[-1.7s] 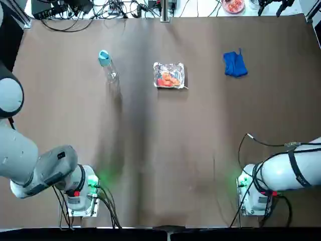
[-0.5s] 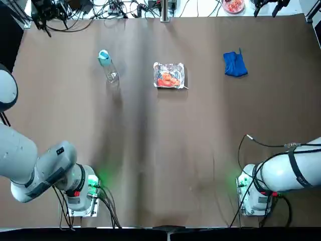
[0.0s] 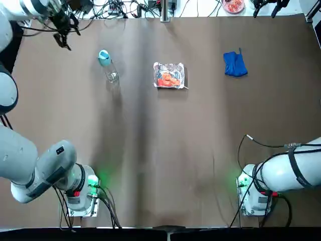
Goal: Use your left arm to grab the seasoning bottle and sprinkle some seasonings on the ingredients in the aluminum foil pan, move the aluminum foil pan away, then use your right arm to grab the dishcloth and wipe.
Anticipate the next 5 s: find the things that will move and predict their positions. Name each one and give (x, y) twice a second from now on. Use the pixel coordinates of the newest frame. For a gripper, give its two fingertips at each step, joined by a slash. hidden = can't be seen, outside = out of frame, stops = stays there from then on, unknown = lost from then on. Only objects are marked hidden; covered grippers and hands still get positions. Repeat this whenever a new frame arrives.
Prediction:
clear seasoning bottle with blue cap: (108, 66) (108, 66) (108, 66) (108, 66) (108, 66) (108, 66) (108, 66) (108, 66) (108, 66) (108, 61) (110, 52)
left gripper: (71, 50)/(80, 35) (81, 59)/(88, 44) (91, 67)/(95, 53) (94, 69)/(99, 55) (96, 72)/(102, 57) (96, 71)/(102, 57) (96, 71)/(102, 58) (97, 70)/(102, 59) (99, 66)/(102, 60) (99, 62)/(102, 55) (102, 54)/(105, 48)
right gripper: (254, 18)/(273, 18) (252, 19)/(270, 18) (248, 21)/(265, 20) (236, 30)/(252, 29) (230, 35)/(246, 33) (235, 33)/(250, 32) (239, 32)/(255, 30) (242, 31)/(258, 30) stops

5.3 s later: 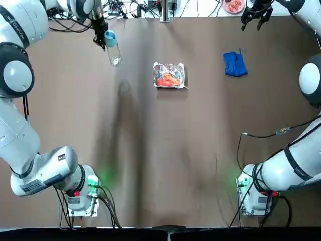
clear seasoning bottle with blue cap: (113, 48) (123, 47) (128, 43) (133, 40) (141, 40) (143, 41) (147, 49) (147, 50) hidden hidden hidden
left gripper: (104, 51)/(107, 44) (113, 49)/(115, 43) (117, 45)/(120, 39) (122, 42)/(124, 36) (129, 41)/(132, 35) (133, 41)/(135, 37) (139, 48)/(140, 44) (141, 50)/(143, 47) (144, 52)/(146, 48) (147, 55)/(149, 52) (148, 57)/(150, 54)

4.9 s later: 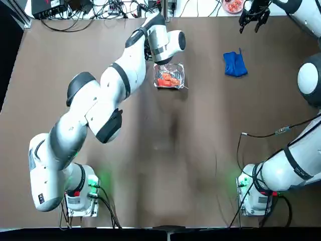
clear seasoning bottle with blue cap: hidden hidden (147, 40) (134, 33) (114, 34) (110, 44) (111, 52) (112, 58) (113, 60) stops
left gripper: (149, 59)/(151, 55) (143, 49)/(145, 45) (137, 40)/(140, 35) (124, 36)/(126, 30) (105, 39)/(107, 33) (102, 48)/(105, 42) (103, 56)/(106, 50) (104, 61)/(107, 54) (104, 63)/(108, 54) (102, 59)/(106, 46) (97, 44)/(103, 30)
right gripper: (241, 33)/(256, 33) (241, 33)/(256, 32) (241, 33)/(256, 32) (241, 33)/(256, 32) (241, 33)/(256, 32) (241, 33)/(256, 32) (241, 34)/(256, 32) (242, 34)/(257, 33) (244, 35)/(259, 33) (238, 45)/(252, 43) (232, 57)/(245, 56)

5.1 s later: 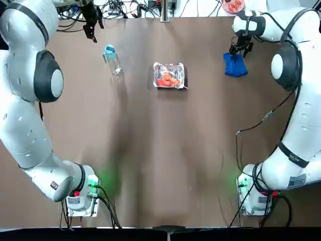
aluminum foil pan with food: (169, 76) (169, 76) (169, 76) (169, 76) (169, 76) (169, 76) (170, 82) (174, 98) (178, 117) stops
blue dishcloth: (235, 64) (235, 64) (235, 65) (236, 67) (235, 66) (228, 61) (219, 60) (214, 59) (206, 62) (193, 68) (182, 74)
left gripper: (96, 42)/(103, 28) (112, 48)/(124, 38) (125, 58)/(138, 50) (138, 68)/(152, 63) (149, 78)/(162, 74) (152, 84)/(160, 82) (155, 92)/(158, 91) (157, 104)/(160, 103) (160, 119)/(164, 118) (154, 106)/(164, 104) (140, 84)/(155, 81)
right gripper: (231, 58)/(244, 57) (231, 62)/(242, 60) (232, 64)/(240, 62) (233, 65)/(238, 65) (233, 64)/(235, 64) (227, 58)/(229, 58) (218, 57)/(221, 57) (214, 57)/(216, 57) (206, 59)/(208, 59) (193, 64)/(195, 64) (182, 70)/(184, 70)

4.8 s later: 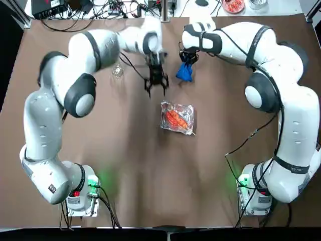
blue dishcloth: (185, 72) (177, 77) (169, 83) (174, 82) (181, 80) (184, 78) (169, 75) (175, 73) (182, 73) (191, 72) (221, 51)
left gripper: (150, 98)/(165, 96) (124, 63)/(140, 58) (99, 28)/(116, 21) outside outside outside outside outside outside outside outside
right gripper: (185, 67)/(188, 67) (177, 73)/(179, 73) (169, 79)/(171, 79) (174, 78)/(176, 78) (181, 77)/(183, 77) (184, 75)/(186, 75) (169, 70)/(171, 70) (176, 70)/(179, 70) (183, 69)/(185, 69) (192, 65)/(194, 65) (221, 46)/(224, 46)

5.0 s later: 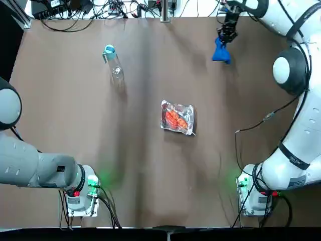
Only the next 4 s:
blue dishcloth: (221, 51) (229, 57) (238, 62) (245, 67) stops
right gripper: (221, 46)/(224, 46) (228, 52)/(232, 52) (235, 58)/(241, 57) (240, 61)/(249, 60) (239, 49)/(251, 49) (245, 30)/(260, 28) (256, 17)/(273, 15) (259, 19)/(277, 16) (259, 21)/(276, 17)

